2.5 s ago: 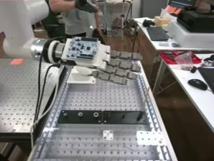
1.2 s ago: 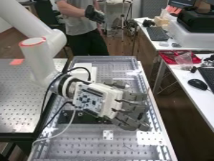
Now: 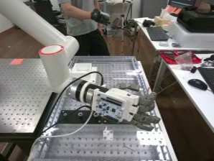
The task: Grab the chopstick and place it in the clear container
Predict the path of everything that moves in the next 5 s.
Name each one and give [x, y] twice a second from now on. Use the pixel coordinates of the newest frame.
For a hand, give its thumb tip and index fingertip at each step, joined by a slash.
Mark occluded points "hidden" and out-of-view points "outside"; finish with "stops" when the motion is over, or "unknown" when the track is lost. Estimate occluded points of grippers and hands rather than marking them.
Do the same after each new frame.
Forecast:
five-fingered robot hand: [142, 89]/[155, 95] [143, 88]/[154, 94] [145, 88]/[153, 93] [146, 89]/[154, 93] [147, 89]/[153, 92] [147, 89]/[152, 91] [147, 89]/[151, 92] [148, 90]/[152, 92] [149, 91]/[152, 93] [148, 91]/[154, 94] [147, 90]/[154, 94]

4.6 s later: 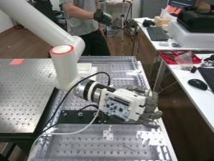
wooden chopstick: [147, 99] [147, 99] [147, 99] [150, 98] [155, 97] [159, 94] [153, 80] [140, 60] [132, 50] [130, 48] [128, 51]
five-fingered robot hand: [147, 91]/[154, 94] [147, 90]/[154, 94] [148, 90]/[151, 93] [150, 88]/[155, 90] [154, 84]/[159, 86] [155, 78]/[162, 80] [148, 62]/[154, 64] [136, 40]/[140, 41] [130, 30]/[134, 30] [129, 30]/[133, 31] [129, 35]/[133, 36]
human hand in black glove on the left: [111, 18]/[112, 23] [111, 18]/[112, 23] [111, 18]/[112, 23] [112, 15]/[113, 20] [112, 11]/[113, 16] [110, 6]/[111, 11] outside outside outside outside outside

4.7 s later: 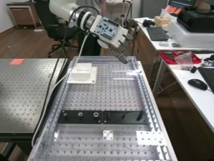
wooden chopstick: [129, 48] [128, 53] [127, 58] [126, 64] [127, 67] [127, 69] [127, 70] [127, 72] [127, 73] stops
five-fingered robot hand: [129, 31]/[133, 31] [129, 38]/[133, 39] [128, 45]/[133, 48] [128, 53]/[132, 56] [129, 56]/[133, 59] [130, 59]/[134, 62] [130, 60]/[135, 63] [129, 59]/[135, 63] [128, 53]/[134, 58] [127, 44]/[132, 50] [133, 39]/[144, 45]

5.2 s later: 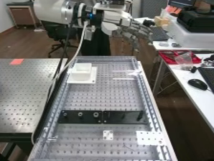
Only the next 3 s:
five-fingered robot hand: [137, 37]/[151, 44] [136, 24]/[152, 22] [145, 22]/[163, 18] [150, 21]/[168, 16] [151, 20]/[169, 16] [152, 20]/[170, 15] [153, 20]/[171, 15]

